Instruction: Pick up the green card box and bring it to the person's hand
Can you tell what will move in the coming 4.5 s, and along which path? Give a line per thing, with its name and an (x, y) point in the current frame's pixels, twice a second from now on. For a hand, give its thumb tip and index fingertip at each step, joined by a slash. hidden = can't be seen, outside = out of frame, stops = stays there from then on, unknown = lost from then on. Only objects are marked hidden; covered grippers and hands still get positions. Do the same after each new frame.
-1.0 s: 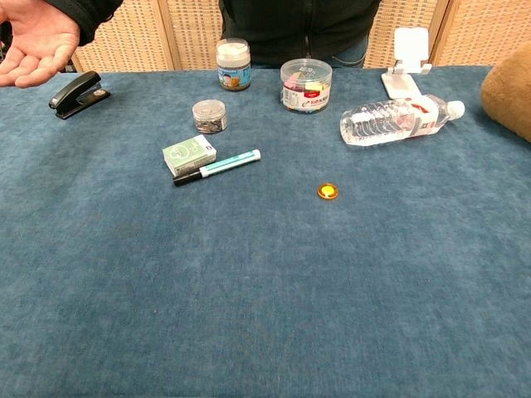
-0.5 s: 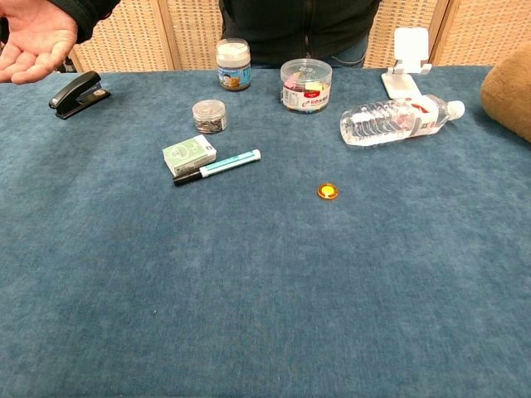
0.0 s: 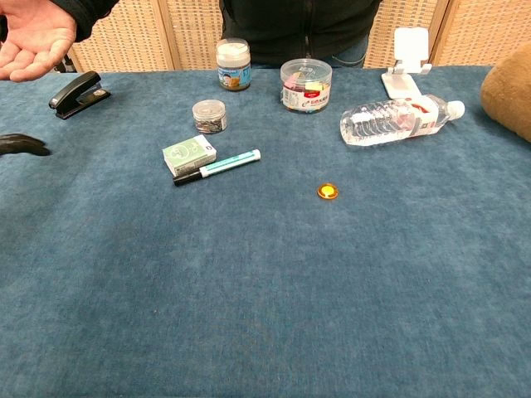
green card box: (189, 156) (189, 156) (189, 156) (189, 156) (185, 161) (166, 160) (119, 163) (20, 172) hidden hidden
five-fingered robot hand: (0, 231)/(49, 153) (100, 196)/(140, 119) (156, 177)/(184, 115) (173, 187)/(196, 135) (173, 189)/(183, 144) (154, 185)/(166, 140) (105, 190)/(121, 142) (0, 204)/(22, 149) outside outside

